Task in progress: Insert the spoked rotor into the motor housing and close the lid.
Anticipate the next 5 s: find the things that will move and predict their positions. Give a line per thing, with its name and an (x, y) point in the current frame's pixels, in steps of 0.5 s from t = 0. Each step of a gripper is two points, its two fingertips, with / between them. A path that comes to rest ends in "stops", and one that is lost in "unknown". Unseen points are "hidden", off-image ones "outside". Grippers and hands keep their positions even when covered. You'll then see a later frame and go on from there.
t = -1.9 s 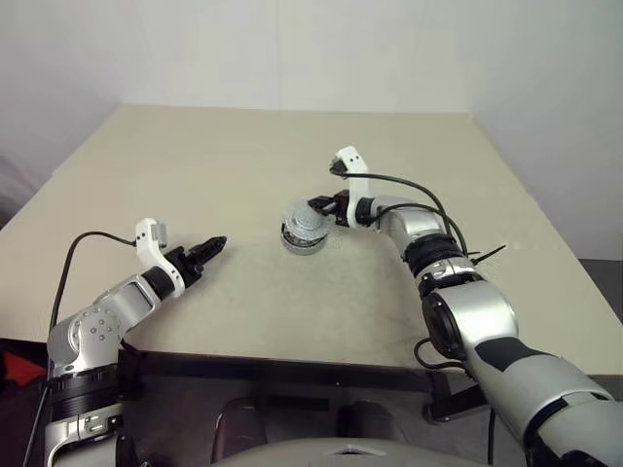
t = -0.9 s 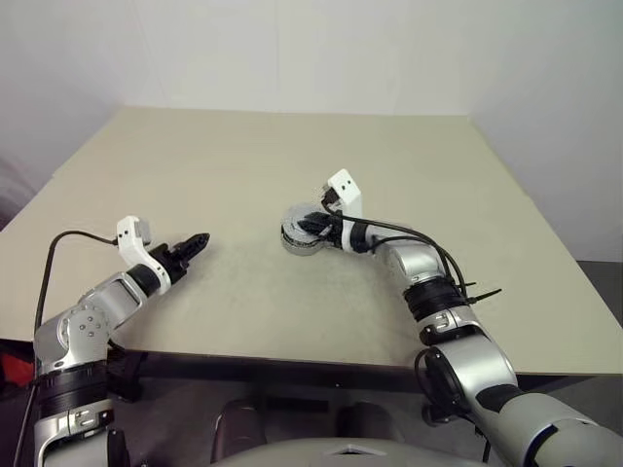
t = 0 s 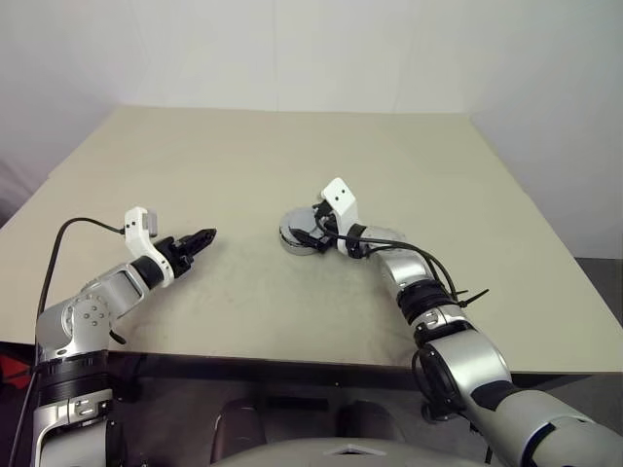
round gray lid: (302, 227) (302, 227) (302, 227) (303, 228) (302, 230) (304, 233) (305, 233) (308, 234) stops
left gripper: (217, 230)/(212, 236) (214, 230)/(209, 236) (213, 230)/(208, 236) (212, 230)/(207, 236) (212, 231)/(207, 237) (214, 234)/(209, 240) (220, 230)/(215, 236) (252, 205)/(246, 214) (283, 180)/(276, 192) (295, 200)/(288, 211) (301, 215)/(292, 224)
right gripper: (289, 229)/(311, 208) (288, 230)/(310, 208) (289, 230)/(309, 209) (290, 230)/(308, 210) (290, 233)/(306, 212) (291, 237)/(307, 215) (293, 237)/(308, 214) (296, 239)/(310, 216) stops

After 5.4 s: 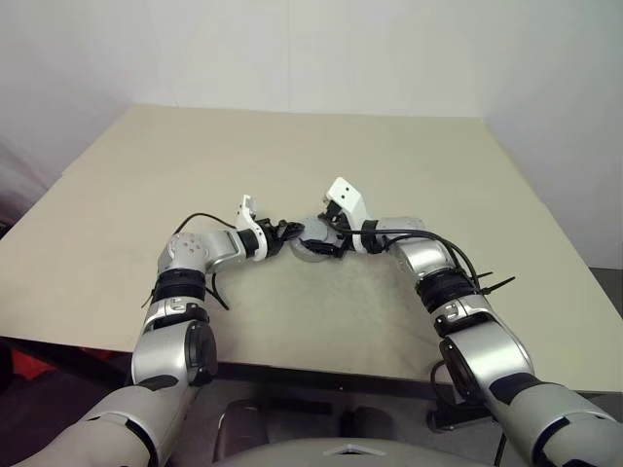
round gray lid: (312, 235) (314, 235) (314, 235) (310, 235) (303, 235) (290, 237) (280, 237) (284, 234) (284, 233) (285, 217) (277, 202)
round gray motor housing: (312, 242) (314, 242) (314, 242) (310, 242) (303, 243) (290, 244) (280, 244) (286, 241) (287, 238) (287, 222) (279, 208)
left gripper: (305, 227)/(295, 235) (308, 226)/(298, 235) (311, 226)/(300, 235) (309, 226)/(299, 236) (306, 227)/(296, 237) (299, 227)/(290, 237) (284, 226)/(274, 237) (270, 235)/(262, 246) (266, 237)/(259, 246) (258, 222)/(251, 233) (244, 207)/(244, 222)
right gripper: (300, 241)/(317, 216) (312, 229)/(330, 207) (327, 215)/(345, 207) (326, 224)/(343, 232) (309, 227)/(325, 243) (294, 225)/(311, 244) (284, 224)/(301, 244) (277, 222)/(296, 244) (281, 224)/(296, 241) (284, 208)/(296, 227) (278, 193)/(289, 215)

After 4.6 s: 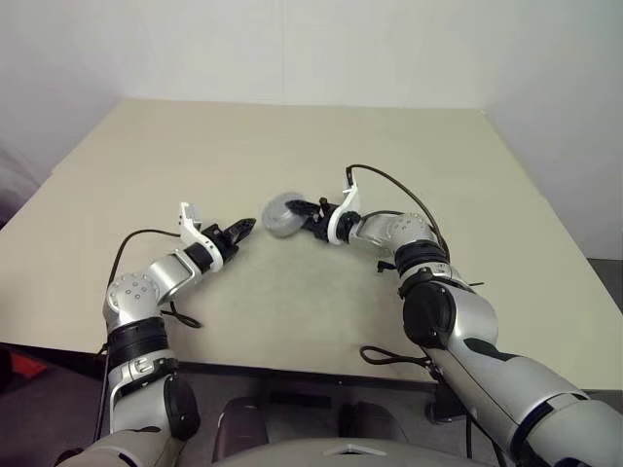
round gray lid: (285, 213) (275, 200) (266, 186) (259, 189) (260, 186) (260, 188) (219, 195) (161, 223) (153, 230) (165, 234) (171, 235)
round gray motor housing: (287, 218) (277, 206) (268, 194) (260, 197) (261, 194) (261, 196) (220, 200) (163, 227) (155, 235) (167, 240) (173, 241)
left gripper: (256, 219)/(249, 230) (241, 204)/(242, 221) (225, 189)/(235, 212) (240, 173)/(250, 208) (249, 176)/(252, 203) (253, 179)/(252, 204) (213, 188)/(215, 206) (153, 215)/(159, 229) (147, 219)/(154, 239) (180, 230)/(183, 257) (254, 248)/(248, 259)
right gripper: (284, 203)/(296, 224) (277, 191)/(288, 212) (269, 178)/(280, 201) (261, 182)/(272, 204) (262, 179)/(272, 202) (263, 172)/(275, 197) (273, 173)/(287, 196) (279, 176)/(293, 199) (279, 179)/(293, 201) (277, 182)/(292, 204) (289, 200)/(299, 210)

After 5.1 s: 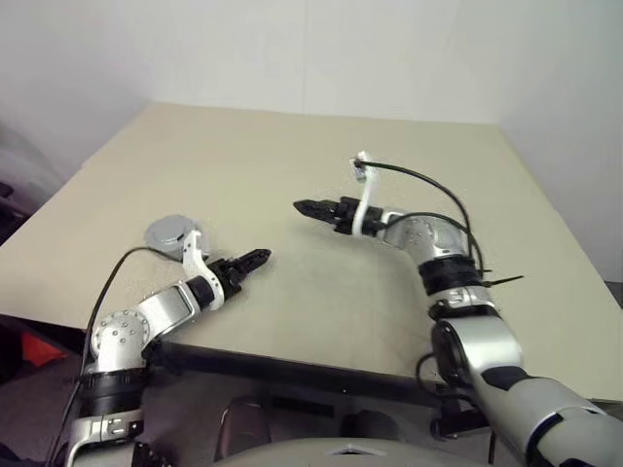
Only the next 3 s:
round gray lid: (172, 234) (165, 237) (161, 239) stops
round gray motor housing: (174, 240) (165, 243) (162, 245) stops
left gripper: (271, 251)/(263, 258) (263, 236)/(237, 236) (274, 237)/(247, 233) (275, 238)/(249, 234) (275, 233)/(248, 229) (272, 228)/(245, 225) (269, 226)/(241, 224)
right gripper: (292, 204)/(301, 211) (338, 265)/(344, 237) (336, 259)/(344, 233) (332, 252)/(342, 228) (332, 249)/(343, 224) (329, 241)/(343, 218) (326, 232)/(343, 210)

